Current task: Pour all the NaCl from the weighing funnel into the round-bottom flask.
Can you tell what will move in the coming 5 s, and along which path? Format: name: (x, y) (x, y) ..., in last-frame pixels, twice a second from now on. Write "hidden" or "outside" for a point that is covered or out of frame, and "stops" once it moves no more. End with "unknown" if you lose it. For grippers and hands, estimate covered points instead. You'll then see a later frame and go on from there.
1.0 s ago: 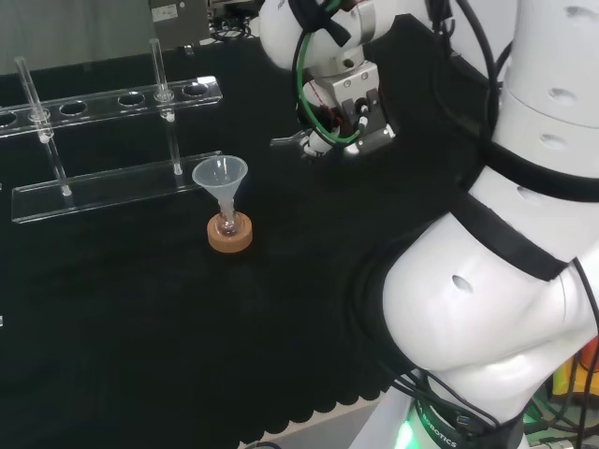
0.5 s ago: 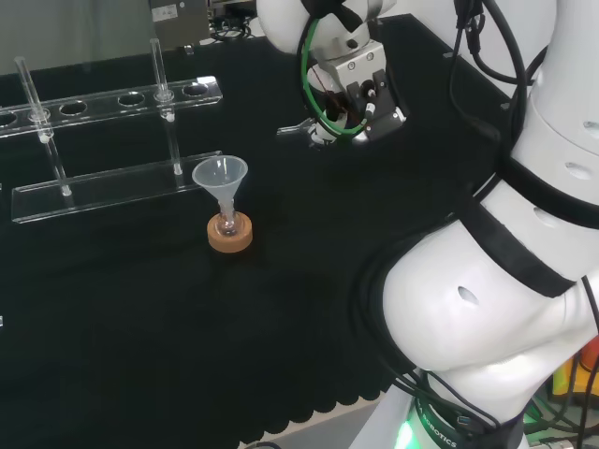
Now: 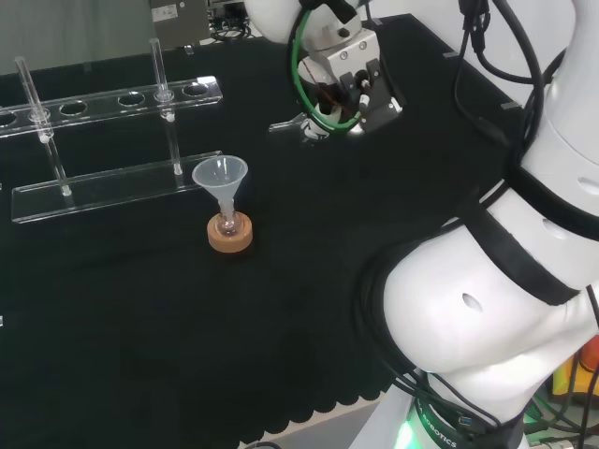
clear glass weighing funnel: (299, 122) (275, 122) (267, 127) (260, 133) (253, 138) (253, 140) (252, 142) (251, 144) (248, 146) (246, 147) (244, 148)
robot's hand: (320, 132) (299, 129) (283, 135) (278, 138) (275, 139) (270, 140) (274, 140) (273, 140) (272, 139) stops

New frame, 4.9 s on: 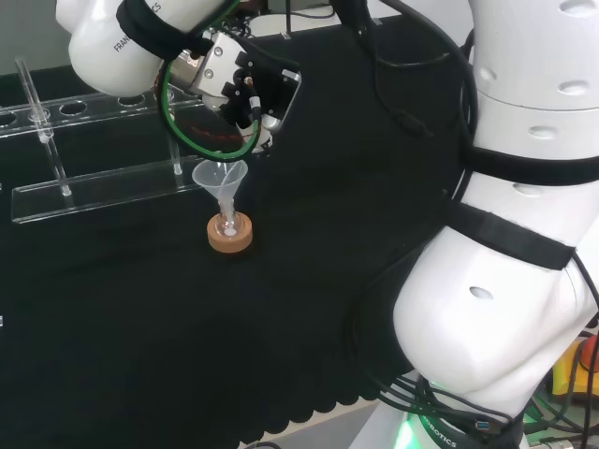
clear glass weighing funnel: (244, 148) (243, 148) (242, 148) (241, 149) (240, 151) (239, 152) (237, 152) (235, 151) (232, 149) (231, 148) (233, 143)
robot's hand: (268, 136) (267, 134) (265, 132) (261, 131) (260, 131) (260, 130) (257, 129) (256, 126) (251, 123) (249, 120) (250, 118)

